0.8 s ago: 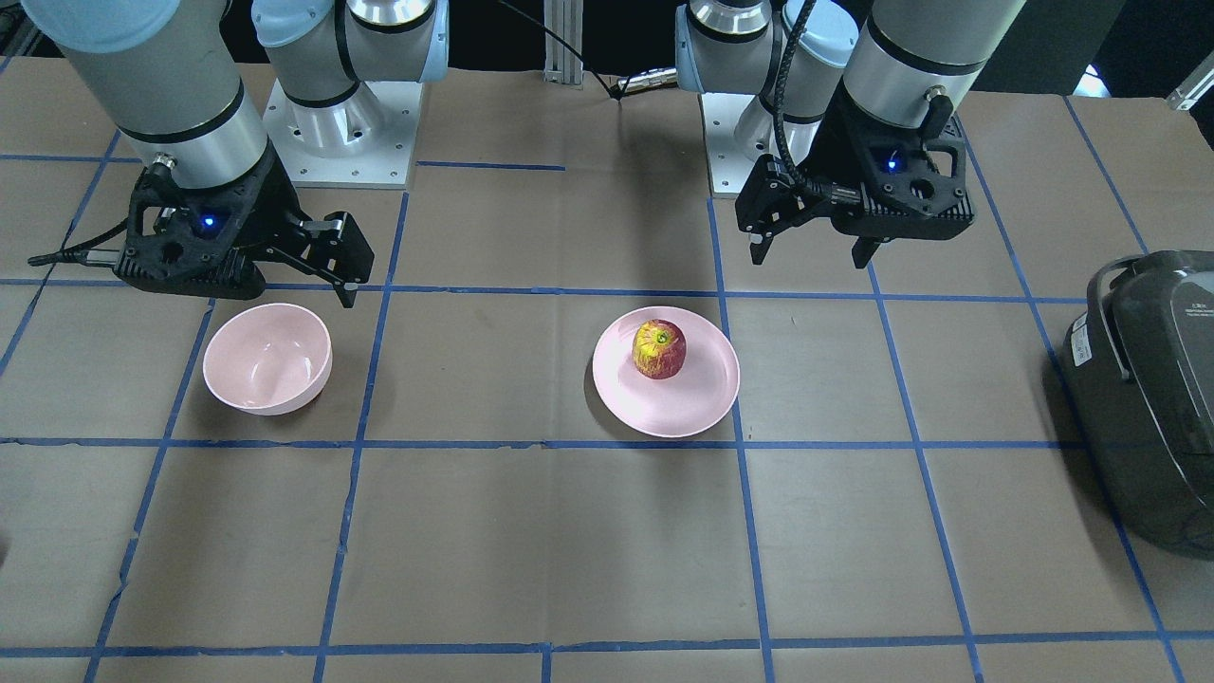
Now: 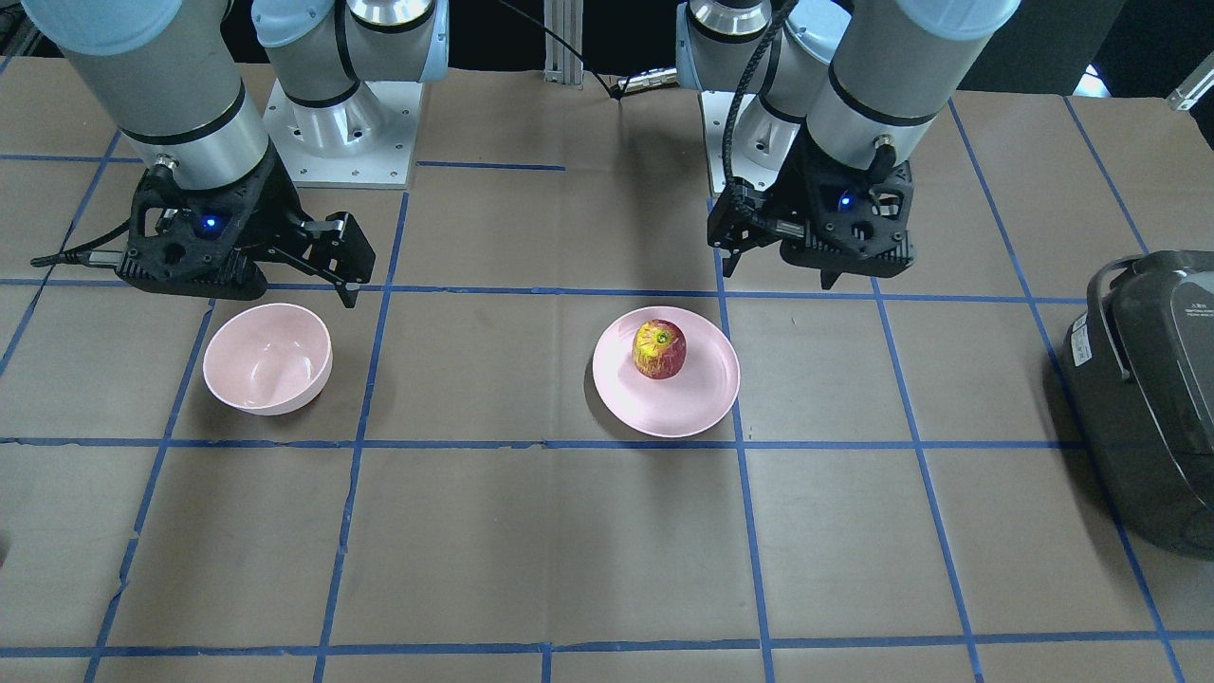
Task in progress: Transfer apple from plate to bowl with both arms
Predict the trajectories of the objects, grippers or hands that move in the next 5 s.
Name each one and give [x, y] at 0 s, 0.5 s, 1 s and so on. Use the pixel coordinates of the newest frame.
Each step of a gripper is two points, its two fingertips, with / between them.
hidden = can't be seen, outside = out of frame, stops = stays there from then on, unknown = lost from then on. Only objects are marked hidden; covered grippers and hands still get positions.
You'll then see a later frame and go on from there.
red-yellow apple: [658, 349] [658, 349] [658, 349] [658, 349] [658, 349] [658, 349] [641, 339] [617, 326] [581, 324] [519, 340] [456, 356]
pink bowl: [267, 359] [267, 359] [267, 359] [267, 359] [272, 360] [283, 363] [352, 359] [435, 353] [444, 360] stops
robot's left gripper: [821, 284]/[731, 274] [734, 337]/[664, 300] [680, 363]/[636, 314] [668, 374]/[635, 322] [669, 375]/[640, 325] [665, 373]/[643, 333] [674, 351]/[633, 316] [648, 329]/[591, 316] [612, 318]/[554, 322] [529, 342]/[474, 352] [473, 342]/[423, 357]
robot's right gripper: [348, 299]/[254, 292] [332, 305]/[238, 297] [248, 357]/[165, 347] [243, 372]/[176, 362] [239, 360]/[212, 356] [240, 357]/[237, 357] [335, 358]/[332, 358] [384, 349]/[381, 349] [393, 363]/[356, 361] [271, 351]/[190, 337] [180, 317]/[87, 299]

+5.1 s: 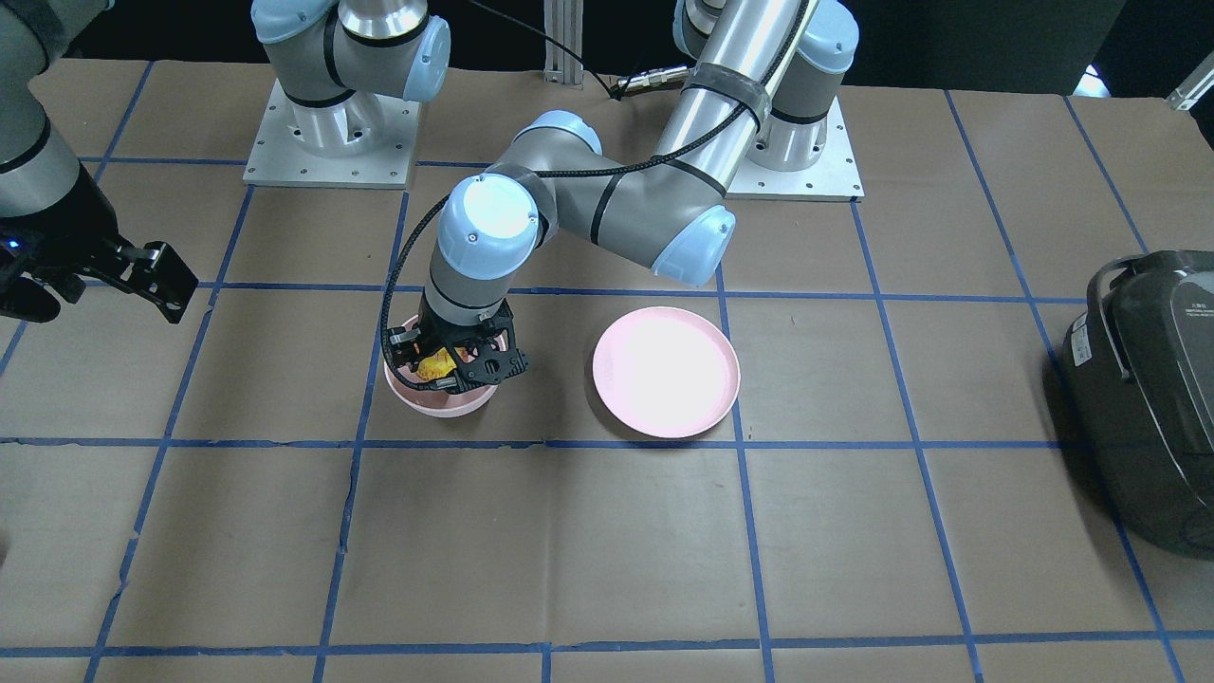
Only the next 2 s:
robot's left gripper: [464, 350]/[415, 365] [471, 356]/[411, 373] [494, 334]/[423, 352] [636, 296]/[556, 312] [786, 266]/[698, 267]
robot's right gripper: [177, 315]/[83, 296] [167, 315]/[71, 295] [187, 311]/[90, 295] [273, 303]/[176, 298] [339, 292]/[244, 290]

